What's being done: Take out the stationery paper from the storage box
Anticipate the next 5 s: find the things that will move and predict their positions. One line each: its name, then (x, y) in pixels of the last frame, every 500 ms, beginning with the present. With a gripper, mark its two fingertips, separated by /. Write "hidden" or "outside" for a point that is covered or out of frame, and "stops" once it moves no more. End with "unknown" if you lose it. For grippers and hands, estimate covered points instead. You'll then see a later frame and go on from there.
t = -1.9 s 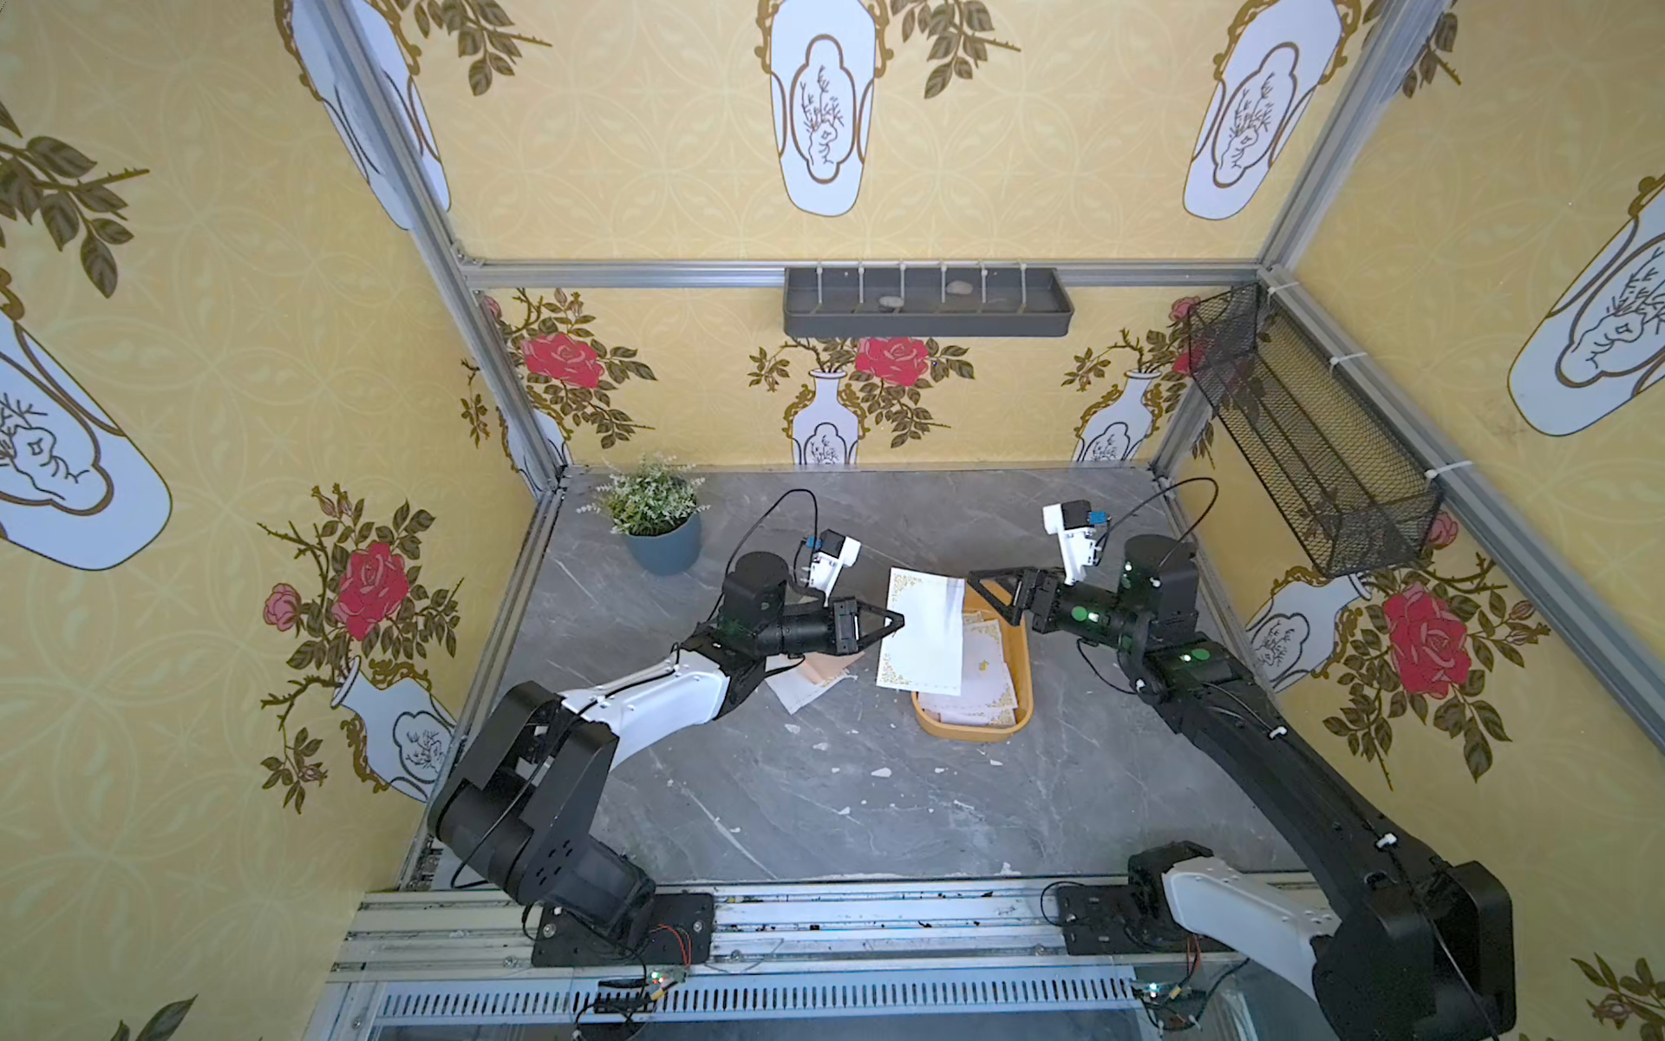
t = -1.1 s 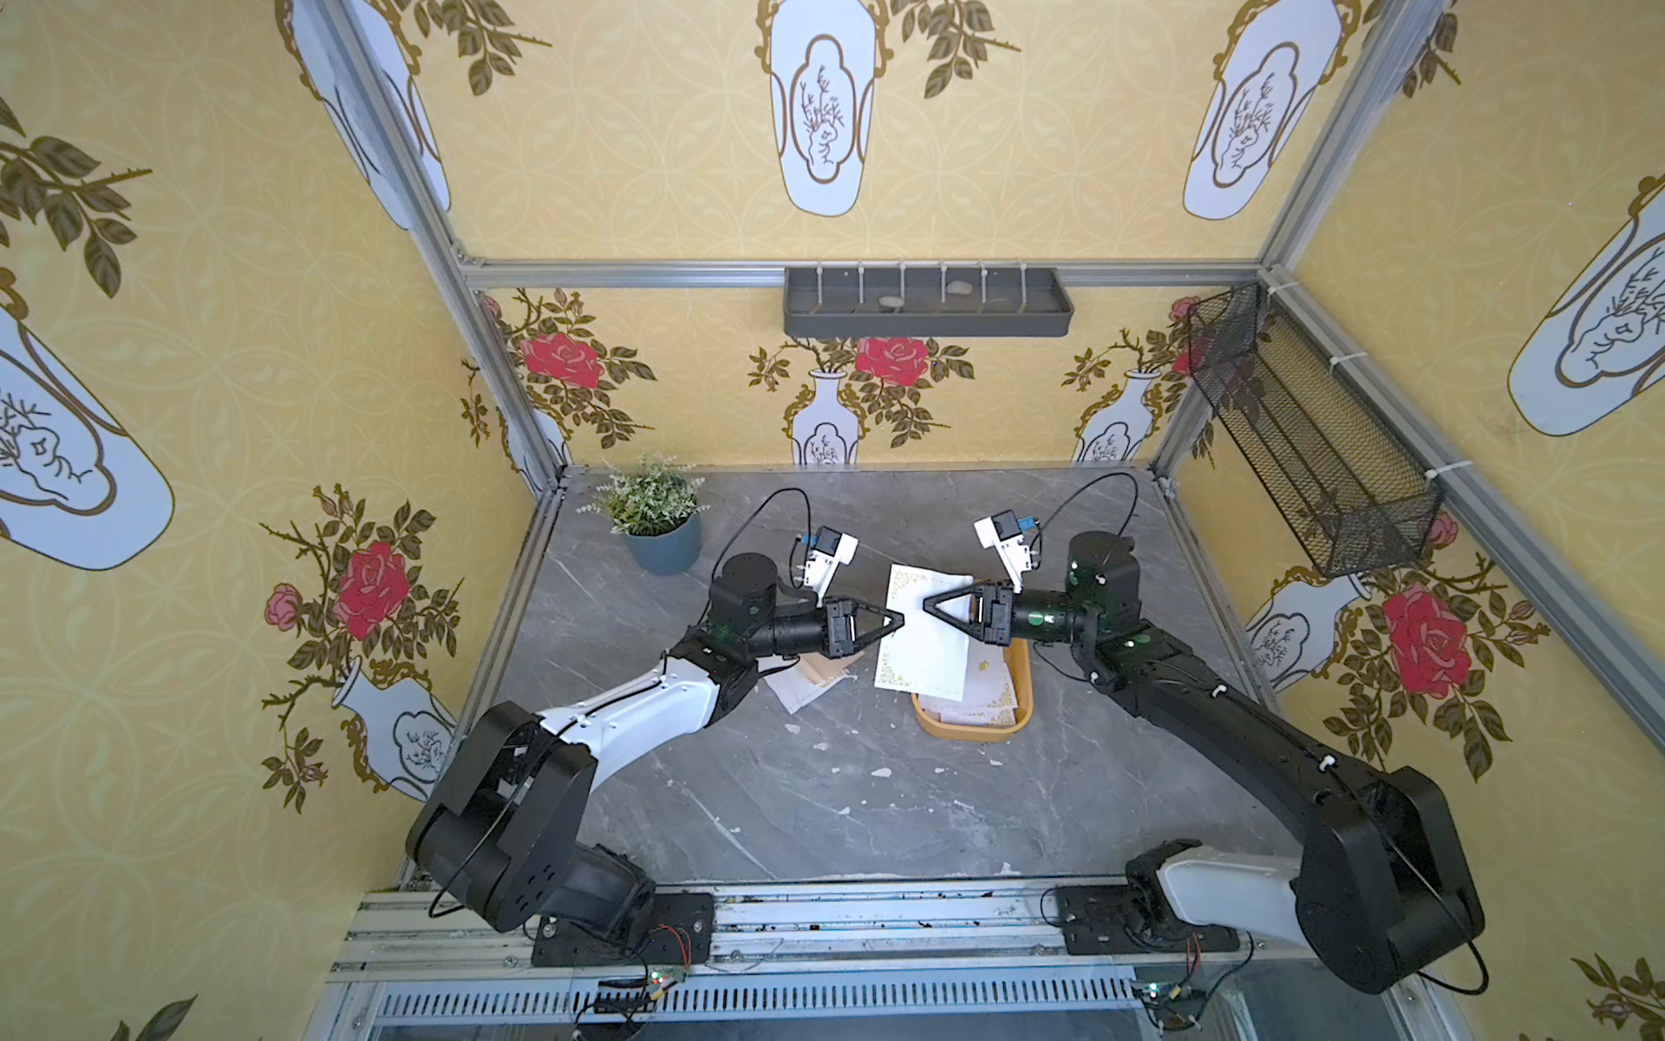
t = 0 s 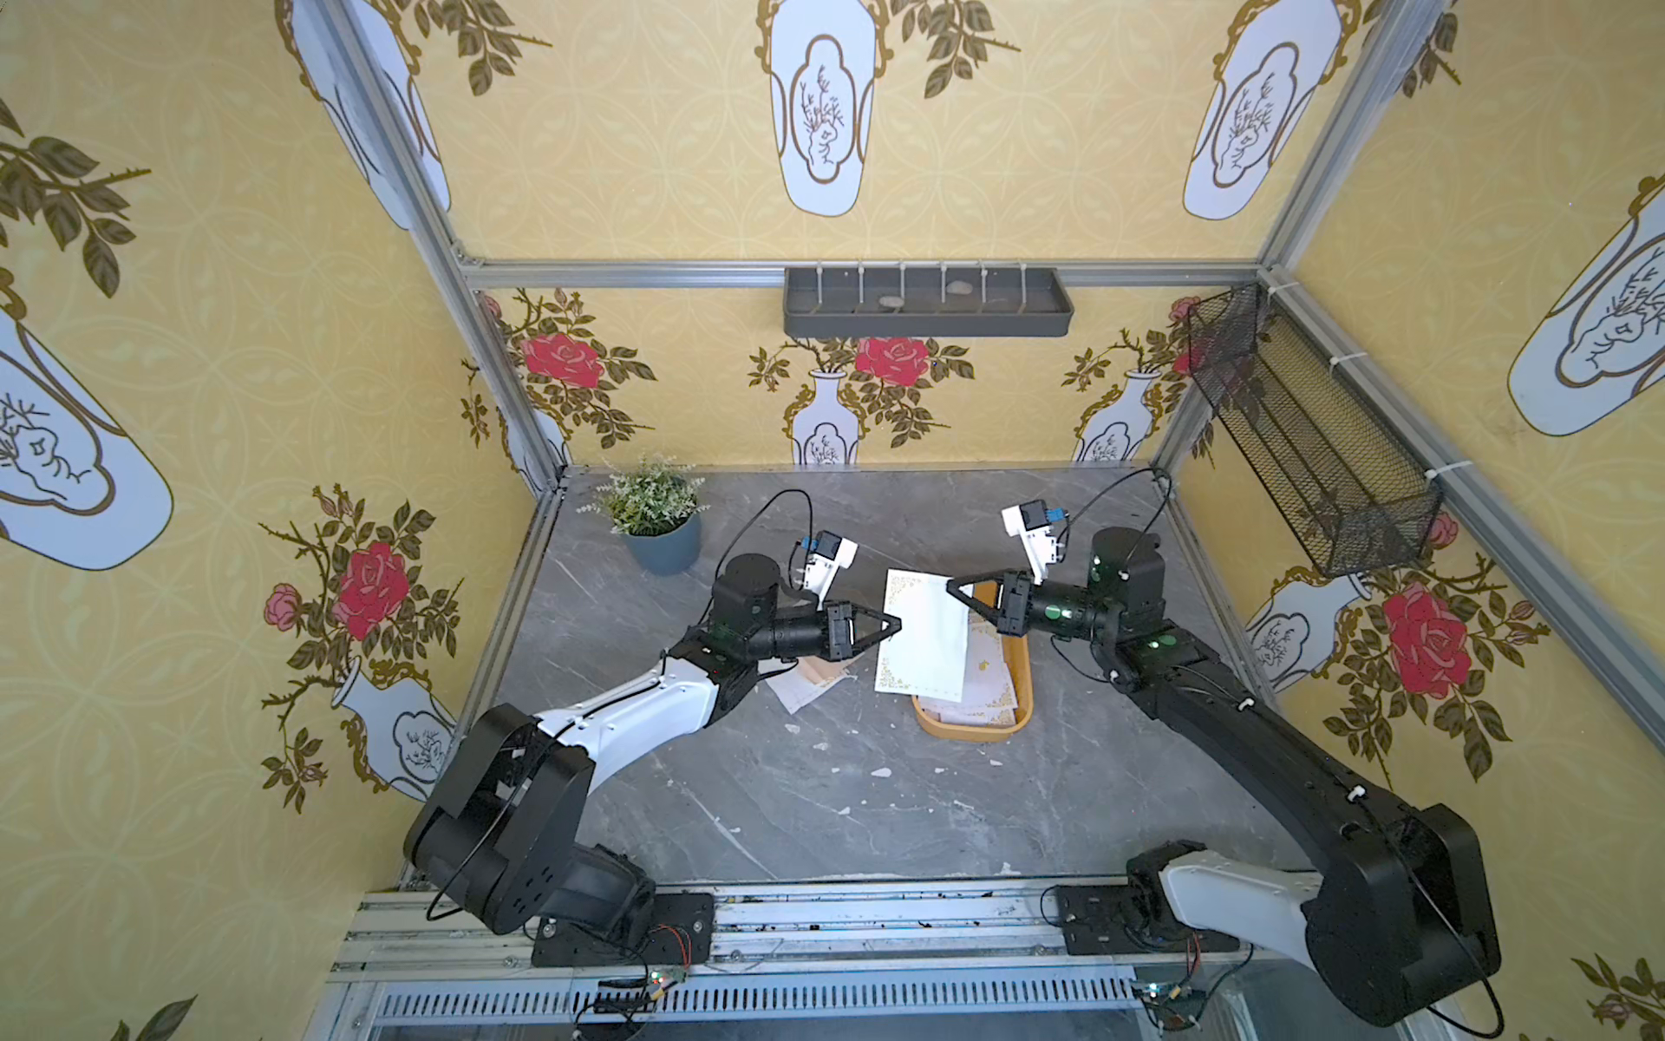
white bordered stationery sheet: (924, 635) (912, 635) (856, 626) (813, 643) (802, 658) stops
robot's left gripper: (899, 625)/(900, 625) (889, 625)/(889, 625) (850, 619)/(851, 619) (790, 638)/(791, 638) (782, 659)/(783, 658) (737, 668)/(776, 646) (666, 663)/(705, 634) (665, 651)/(696, 625) (679, 656)/(708, 632) (684, 656)/(711, 633) (707, 651)/(731, 630)
robot's right gripper: (948, 586)/(949, 585) (949, 601)/(950, 601) (933, 609)/(949, 608) (931, 604)/(953, 604) (921, 607)/(948, 607) (927, 625)/(972, 625) (959, 634)/(1010, 631) (957, 635)/(1007, 636) (960, 642)/(986, 642) (971, 638)/(972, 638) (983, 622)/(984, 622)

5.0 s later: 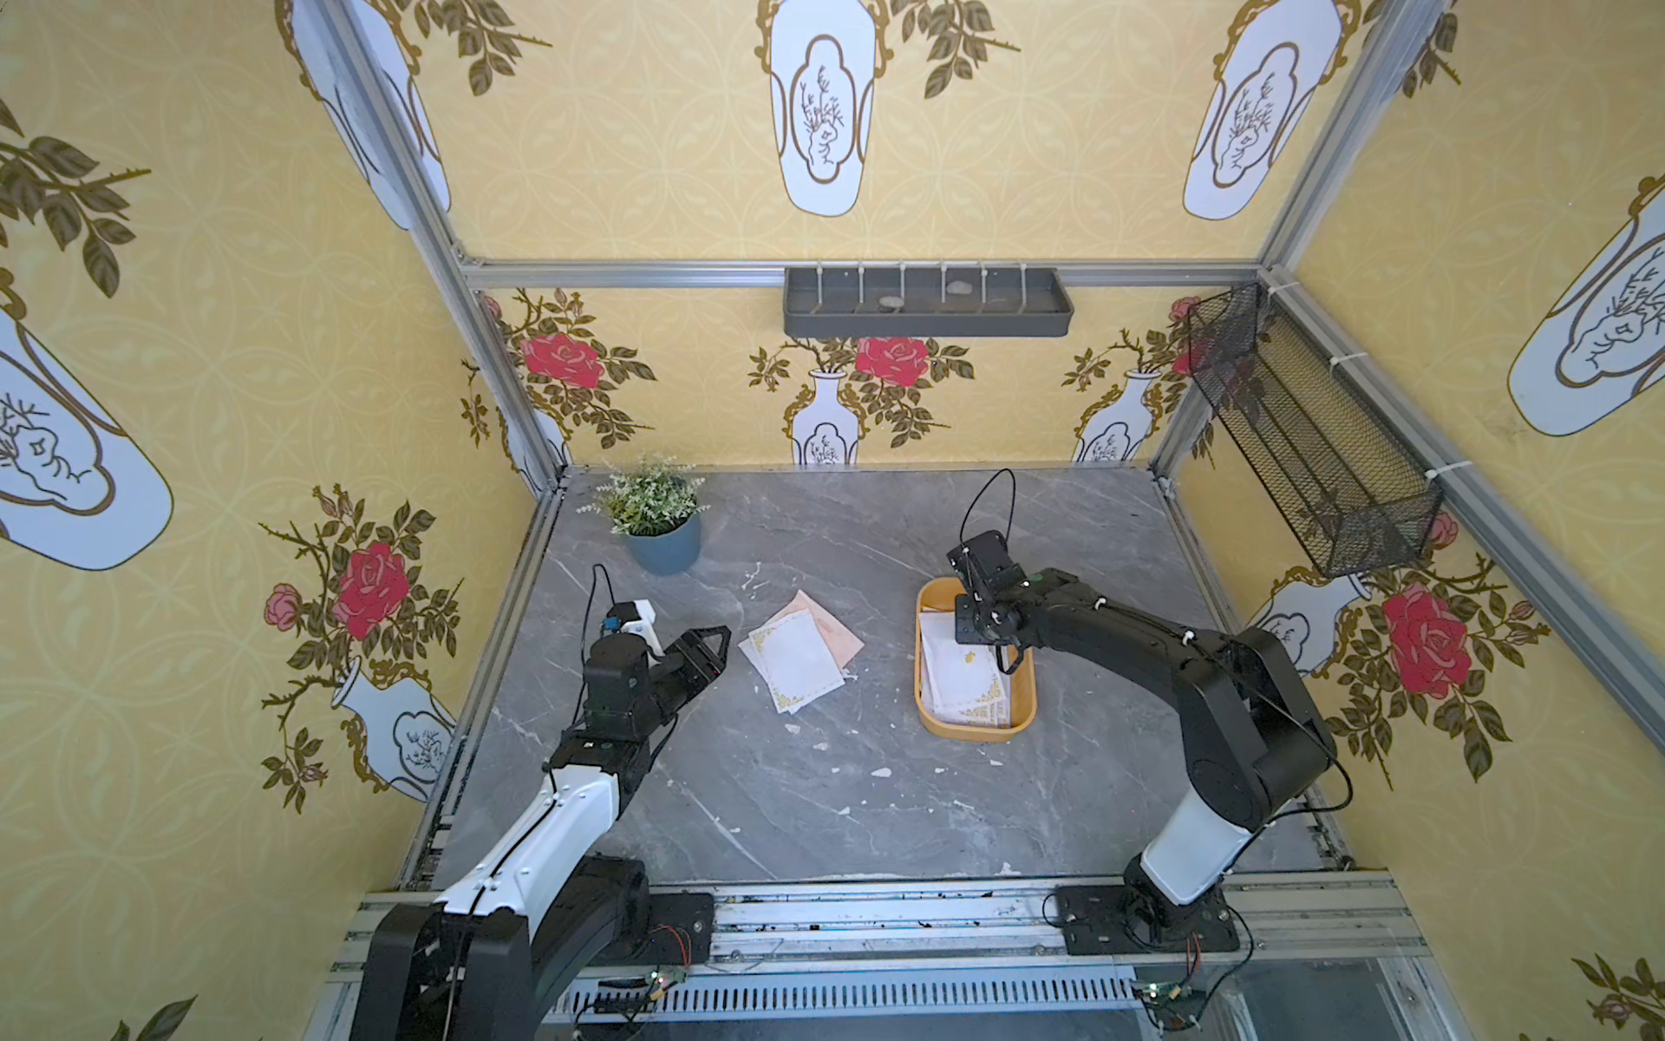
white sheet with gold motif: (963, 661) (963, 666) (963, 666) (968, 666) (969, 665) (969, 664) (972, 650) (966, 613) (938, 604) (923, 606) (925, 608)
robot's left gripper: (704, 652)/(728, 631) (762, 639)/(788, 622) (788, 634)/(810, 620) (791, 636)/(812, 622) (792, 637)/(813, 623) (793, 638)/(813, 625) (820, 639)/(835, 627) (875, 628)/(886, 621) (895, 630)/(905, 624) (907, 630)/(912, 627) (909, 629)/(910, 629)
robot's right gripper: (981, 623)/(982, 623) (992, 602)/(993, 602) (974, 618)/(1020, 622) (967, 636)/(1012, 644) (975, 647)/(1006, 654) (998, 636)/(999, 636) (1002, 614)/(1003, 615) (981, 582)/(982, 582) (956, 576)/(957, 576) (940, 575)/(941, 575) (931, 578)/(962, 584)

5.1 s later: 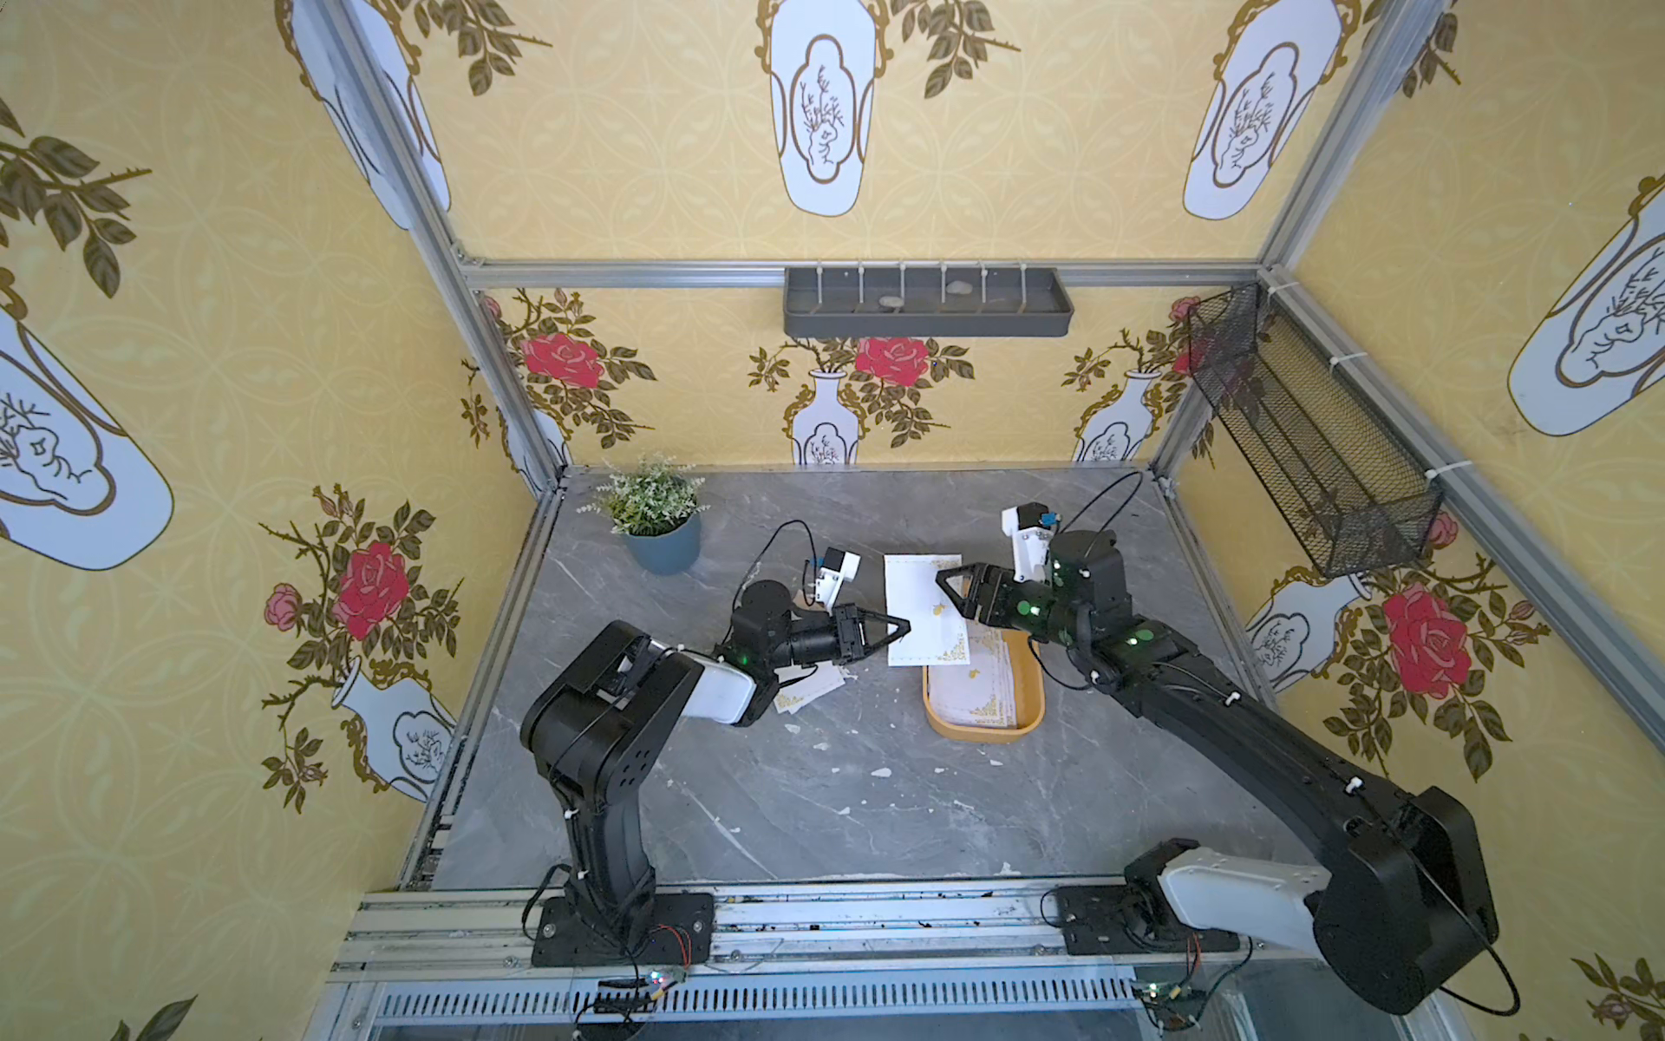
white sheet with gold motif: (926, 609) (904, 602) (834, 610) (776, 634) (765, 654) stops
robot's left gripper: (909, 628)/(909, 628) (895, 620)/(896, 619) (813, 630)/(814, 630) (769, 655)/(770, 654) (743, 672)/(757, 663) (694, 680)/(736, 655) (692, 686)/(734, 661) (694, 687)/(735, 662) (701, 683)/(741, 659) (735, 671)/(769, 650) (743, 668)/(775, 647)
robot's right gripper: (938, 577)/(969, 583) (945, 588)/(979, 594) (942, 593)/(976, 600) (939, 595)/(972, 601) (945, 615)/(985, 624) (953, 631)/(993, 637) (962, 644)/(990, 647) (972, 643)/(982, 644) (978, 625)/(980, 625) (1000, 618)/(1005, 619) (987, 630)/(1013, 632)

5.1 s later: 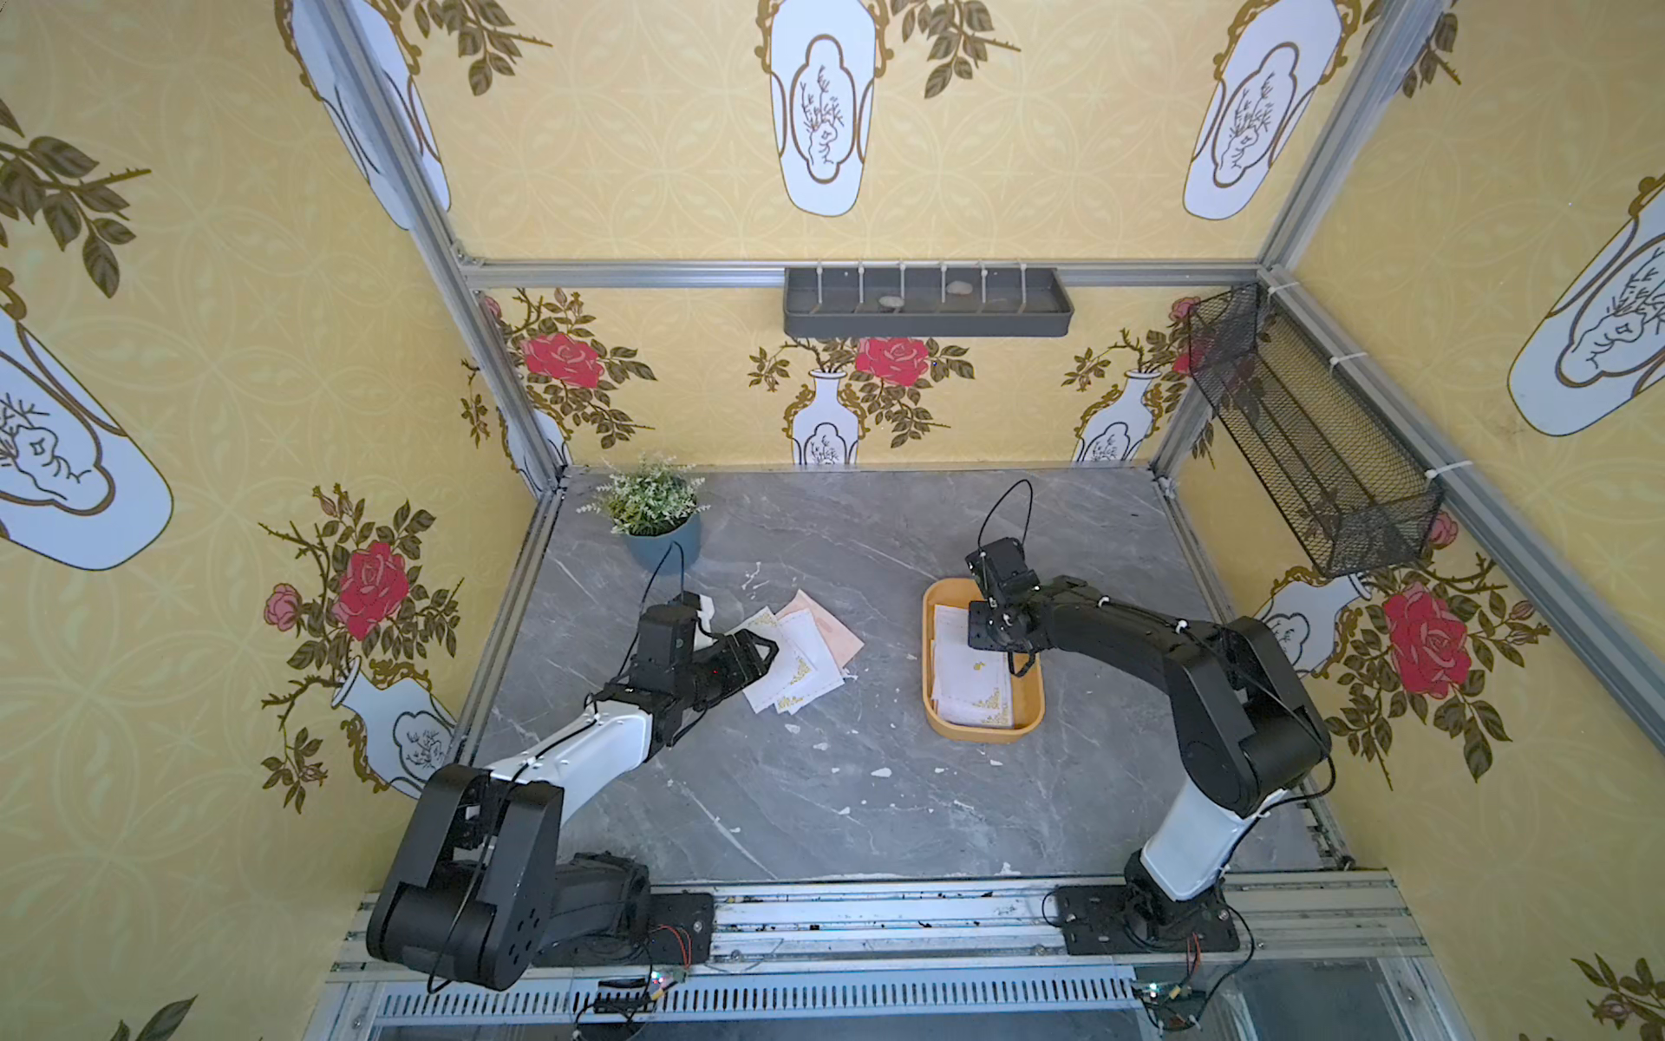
white sheet with gold motif: (973, 666) (973, 666) (973, 664) (975, 664) (976, 661) (969, 652) (960, 640) (954, 642) (927, 655) (914, 656) (905, 654)
robot's left gripper: (743, 669)/(775, 648) (744, 671)/(776, 650) (745, 672)/(777, 651) (746, 673)/(777, 653) (746, 675)/(778, 655) (747, 675)/(778, 655) (752, 671)/(783, 651) (830, 641)/(852, 627) (901, 633)/(918, 625) (922, 641)/(923, 641) (907, 636)/(908, 636)
robot's right gripper: (981, 631)/(1006, 632) (967, 624)/(991, 625) (969, 627)/(992, 628) (970, 625)/(1003, 626) (969, 631)/(1009, 632) (968, 627)/(996, 630) (989, 625)/(991, 625) (999, 602)/(1000, 602) (940, 626)/(941, 626) (933, 616)/(938, 615) (996, 592)/(1043, 595)

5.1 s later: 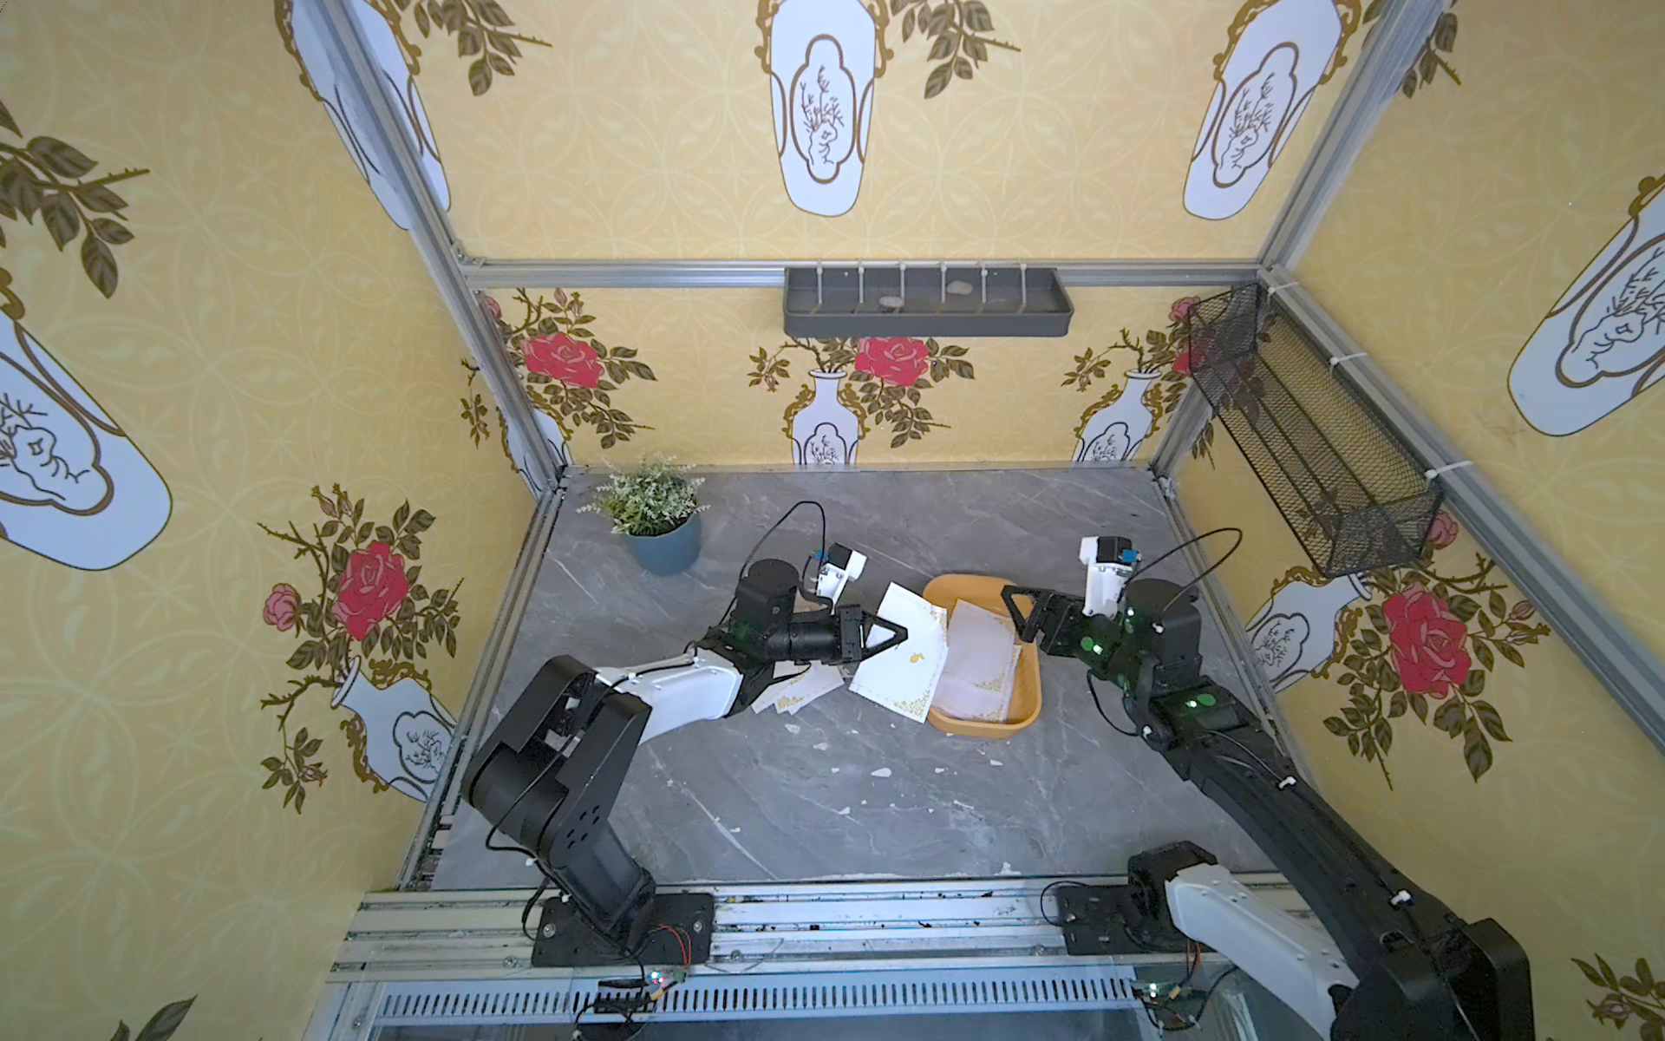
robot's right gripper: (1002, 591)/(1041, 598) (940, 614)/(949, 616) (915, 604)/(916, 605) (932, 594)/(932, 594) (933, 595)/(933, 595) (923, 596)/(924, 596) (935, 601)/(938, 601) (947, 600)/(980, 605) (943, 597)/(956, 601) (938, 601)/(949, 605) (920, 603)/(928, 605)

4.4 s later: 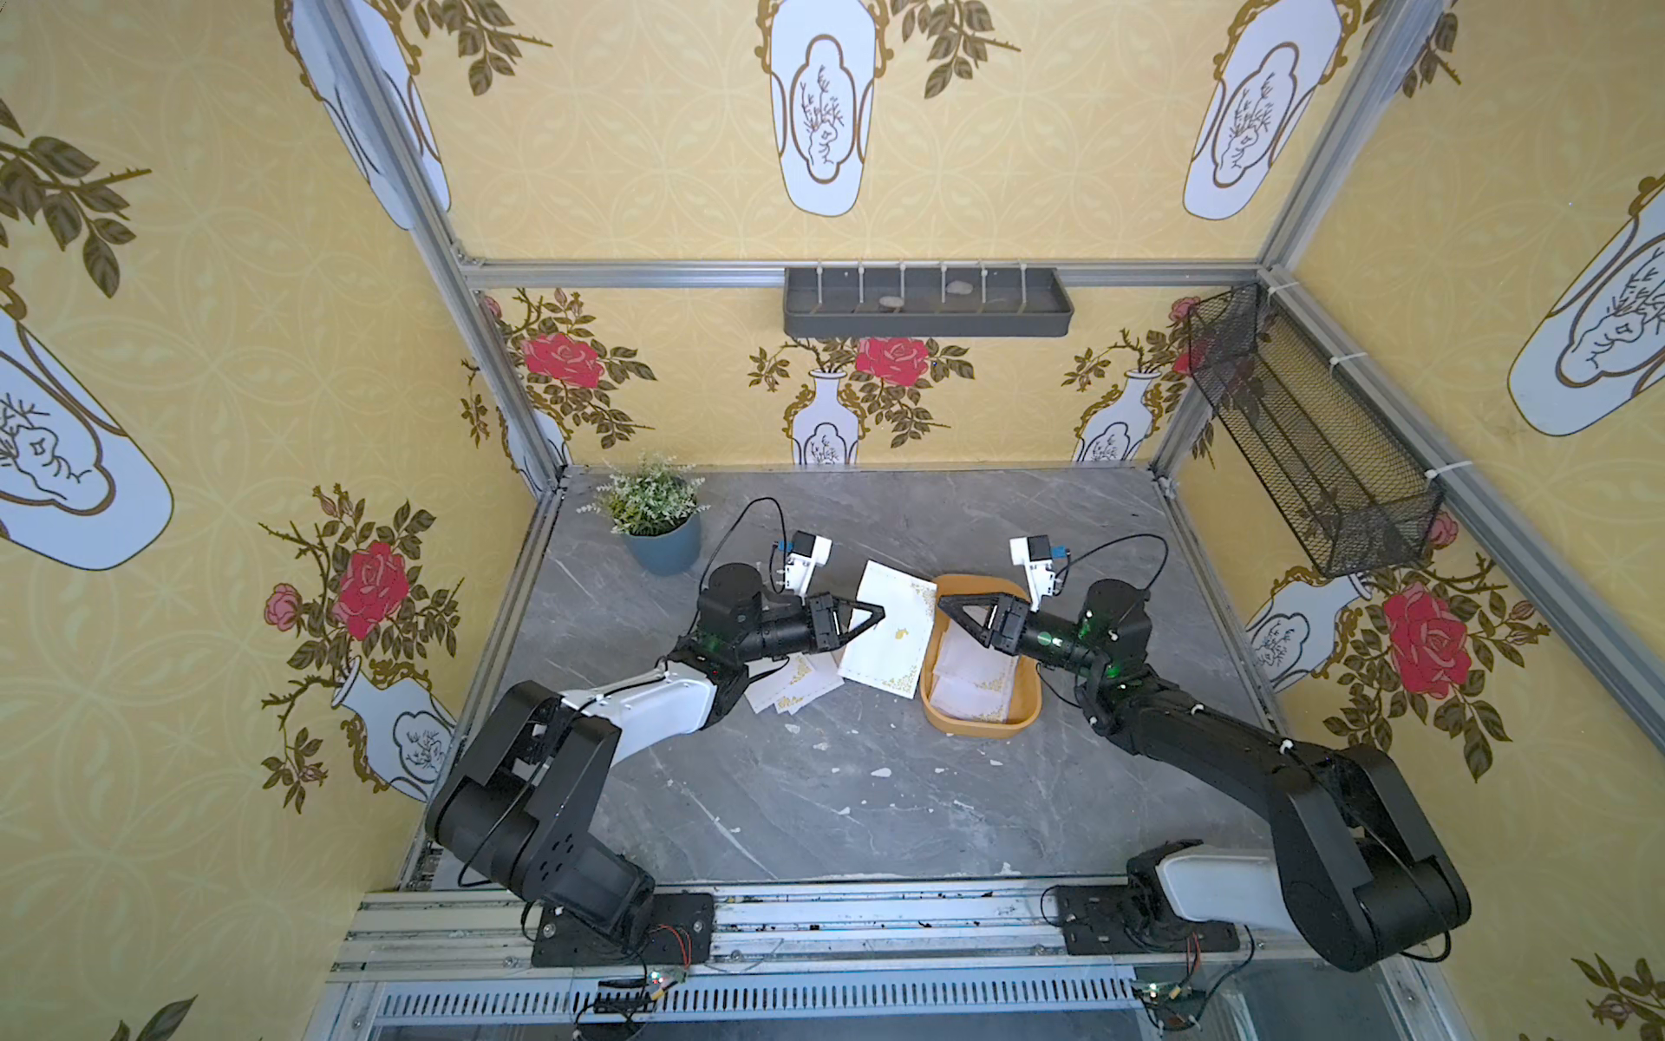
white sheet with gold motif: (887, 630) (887, 631) (887, 632) (887, 632) (866, 625) (770, 651) (754, 670) (745, 682) stops
robot's left gripper: (882, 613)/(883, 613) (882, 614)/(882, 614) (882, 615)/(882, 615) (882, 617)/(883, 617) (858, 610)/(859, 610) (765, 632)/(765, 632) (703, 681)/(739, 652) (682, 654)/(703, 642) (738, 626)/(739, 626) stops
robot's right gripper: (941, 600)/(952, 604) (921, 604)/(930, 606) (919, 603)/(923, 604) (921, 599)/(921, 599) (920, 594)/(932, 597) (924, 602)/(942, 606) (922, 605)/(942, 610) (939, 590)/(976, 598) (974, 630)/(1015, 642) (988, 633)/(1026, 646) (1002, 637)/(1014, 642)

